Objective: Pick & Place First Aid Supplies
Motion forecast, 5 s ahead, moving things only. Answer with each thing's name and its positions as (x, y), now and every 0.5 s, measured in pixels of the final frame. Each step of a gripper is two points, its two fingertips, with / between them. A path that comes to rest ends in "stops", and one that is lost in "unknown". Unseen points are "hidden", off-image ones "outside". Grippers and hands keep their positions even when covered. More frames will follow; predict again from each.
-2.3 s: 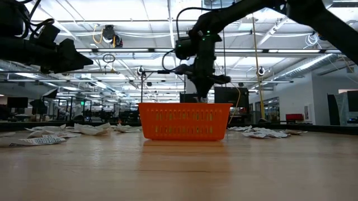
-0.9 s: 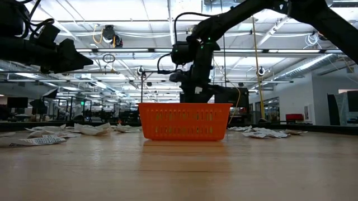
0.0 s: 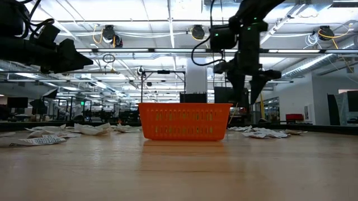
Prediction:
beige bandage packet: (293, 132) (293, 132) (293, 132) (292, 132) (284, 119) (272, 100) (243, 96) (224, 99) hidden hidden hidden
robot's right gripper: (241, 100)/(252, 100) (267, 98)/(278, 98) (279, 109)/(290, 108) (281, 128)/(292, 127) (287, 126)/(288, 126) (270, 96)/(271, 96) (246, 94)/(247, 94) (200, 98)/(201, 98) (188, 110)/(189, 110) (188, 116)/(189, 116) (184, 110)/(192, 111)

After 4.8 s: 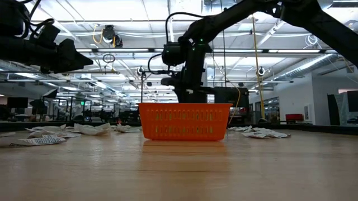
white first aid packet: (257, 135) (257, 135) (257, 135) (257, 135) (257, 135) (258, 135) (258, 135) (256, 135) (255, 135) (249, 128) (244, 99)
robot's right gripper: (184, 114)/(191, 114) (189, 101)/(193, 102) (207, 93)/(204, 94) (250, 90)/(239, 92) (263, 110)/(249, 110) (269, 133)/(254, 130) (258, 132)/(257, 131) (259, 132)/(257, 131) (264, 137)/(250, 134) (254, 131)/(253, 130) (256, 94)/(256, 94)

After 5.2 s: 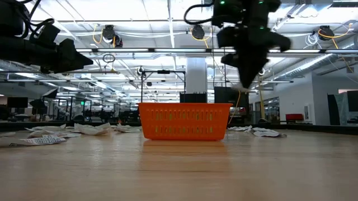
white first aid packet: (242, 88) (194, 91) hidden hidden hidden hidden hidden hidden hidden hidden hidden
white printed first aid packet: (270, 134) (270, 134) (270, 134) (270, 134) (270, 134) (270, 134) (270, 134) (270, 134) (271, 134) (270, 130) (267, 121)
robot's right gripper: (243, 87)/(243, 87) (197, 92)/(196, 92) (184, 107)/(184, 107) (181, 112)/(181, 111) (191, 110)/(194, 108) (207, 107)/(215, 106) (229, 96)/(239, 96) (257, 94)/(266, 95) (262, 120)/(271, 120) (265, 133)/(272, 132) (269, 128)/(269, 128)

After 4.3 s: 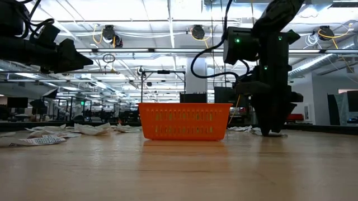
white printed first aid packet: (271, 134) (268, 125) (265, 116) (239, 109) (213, 103) (197, 99) hidden hidden hidden hidden hidden
robot's right gripper: (265, 132)/(274, 130) (266, 132)/(267, 132) (266, 112)/(266, 112) (256, 96)/(256, 96) (217, 98)/(217, 98) (198, 107)/(197, 107) (188, 114)/(188, 114) (189, 113)/(188, 110) (203, 102)/(201, 102) (225, 98)/(220, 98) (253, 101)/(245, 100)

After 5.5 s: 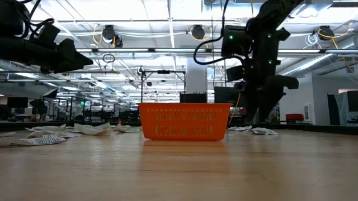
white printed first aid packet: (263, 131) (265, 131) (263, 131) (261, 101) (228, 97) (202, 98) hidden hidden hidden hidden hidden
robot's right gripper: (259, 117)/(249, 115) (261, 133)/(253, 130) (258, 129)/(258, 129) (257, 99)/(257, 99) (228, 93)/(228, 93) (193, 97)/(193, 97) (189, 113)/(189, 113) (189, 116)/(188, 114) (191, 99)/(192, 98) (218, 98)/(218, 97) (246, 98)/(243, 97)

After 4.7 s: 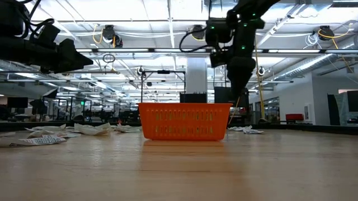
crumpled white first aid packet: (253, 131) (253, 131) (252, 131) (252, 128) (256, 112) (233, 96) (197, 98) hidden hidden hidden hidden
robot's right gripper: (233, 97)/(232, 96) (248, 108)/(245, 107) (251, 130)/(248, 127) (247, 128)/(247, 128) (259, 107)/(258, 107) (231, 95)/(231, 95) (190, 99)/(190, 99) (181, 109)/(181, 109) (182, 108)/(183, 108) (187, 104)/(194, 103) (207, 102)/(213, 101)

